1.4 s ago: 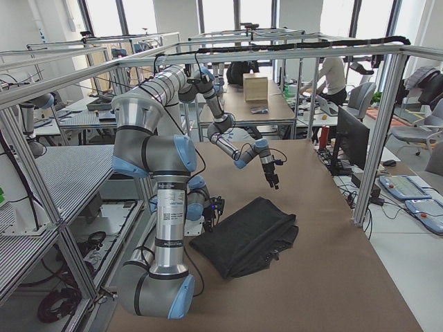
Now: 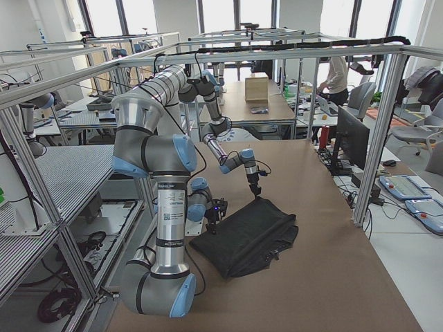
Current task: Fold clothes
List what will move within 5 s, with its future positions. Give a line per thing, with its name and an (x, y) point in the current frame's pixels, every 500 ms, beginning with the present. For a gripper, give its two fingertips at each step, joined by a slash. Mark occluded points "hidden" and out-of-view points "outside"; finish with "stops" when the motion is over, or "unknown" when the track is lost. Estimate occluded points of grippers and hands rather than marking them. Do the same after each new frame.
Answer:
black t-shirt: (246, 237) (257, 233) (268, 229) (278, 227) (283, 228) (284, 229) stops
left gripper: (215, 234)/(211, 232) (216, 233)/(211, 232) (216, 233)/(211, 232) (216, 232)/(211, 232) (220, 232)/(216, 231) (229, 230)/(224, 230) (238, 228)/(233, 228) (242, 231)/(239, 231) (247, 233)/(244, 234) stops
right gripper: (257, 198)/(259, 198) (276, 196)/(278, 196) (295, 194)/(297, 194) (312, 195)/(314, 194) (317, 196)/(320, 196) (310, 194)/(312, 194) (303, 192)/(305, 192) stops

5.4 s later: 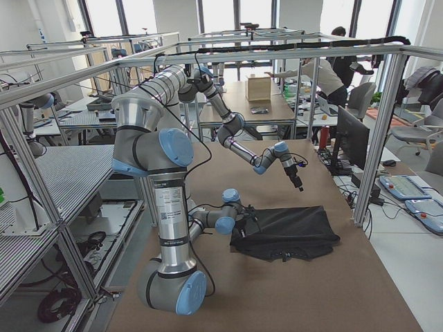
black t-shirt: (284, 233) (277, 236) (271, 239) stops
left gripper: (245, 237)/(242, 238) (236, 240)/(234, 241) (228, 243)/(226, 244) (228, 243)/(226, 244) (228, 243)/(225, 243) (227, 242)/(223, 242) (226, 241)/(222, 241) (226, 245)/(222, 245) (226, 249)/(222, 249) (226, 252)/(222, 252) (229, 251)/(225, 251)

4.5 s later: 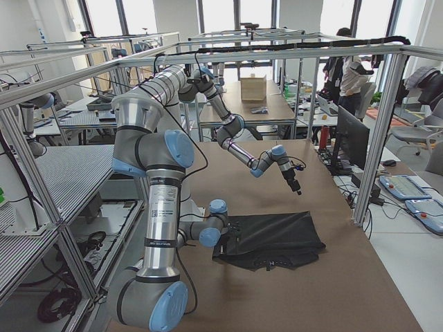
left gripper: (226, 252)/(221, 252) (229, 251)/(225, 251) (232, 250)/(228, 250) (237, 249)/(232, 249) (246, 251)/(242, 251) (255, 254)/(251, 254) (260, 255)/(256, 255) (263, 256)/(259, 256) (269, 256)/(265, 256) (281, 258)/(277, 258) (280, 258)/(276, 258)

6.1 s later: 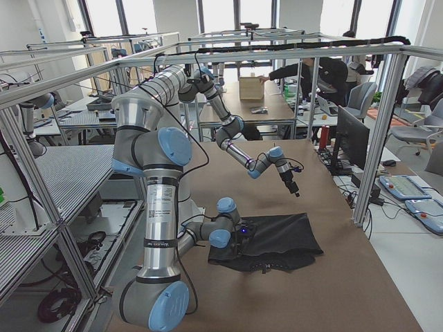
left gripper: (241, 254)/(236, 252) (226, 257)/(221, 255) (212, 260)/(208, 257) (212, 260)/(208, 258) (211, 260)/(208, 258) (210, 260)/(208, 259) (210, 253)/(208, 251) (210, 245)/(208, 244) (210, 241)/(208, 239) stops
right gripper: (297, 197)/(300, 196) (296, 198)/(299, 197) (295, 199)/(298, 198) (294, 199)/(297, 198) (293, 200)/(296, 198) (291, 200)/(295, 198) (272, 200)/(276, 199) (252, 199)/(257, 200) (236, 201)/(241, 202) (226, 206)/(230, 208) (218, 211)/(222, 212)

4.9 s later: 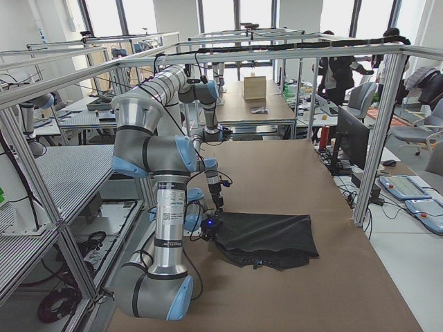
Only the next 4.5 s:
black t-shirt: (265, 239) (265, 239) (268, 238) (270, 237) (277, 237) (283, 236) (290, 235) stops
left gripper: (210, 241)/(208, 239) (210, 240)/(208, 239) (219, 233)/(217, 232) (228, 226)/(226, 225) (258, 233)/(256, 231) (291, 241)/(289, 240) (323, 248)/(320, 248) outside outside outside
right gripper: (219, 210)/(222, 212) (217, 211)/(219, 212) (226, 202)/(228, 202) (236, 192)/(238, 192) (260, 194)/(262, 194) (286, 198)/(288, 198) (311, 202)/(313, 202) (301, 183)/(304, 184) (292, 164)/(296, 166) (283, 145)/(288, 148)

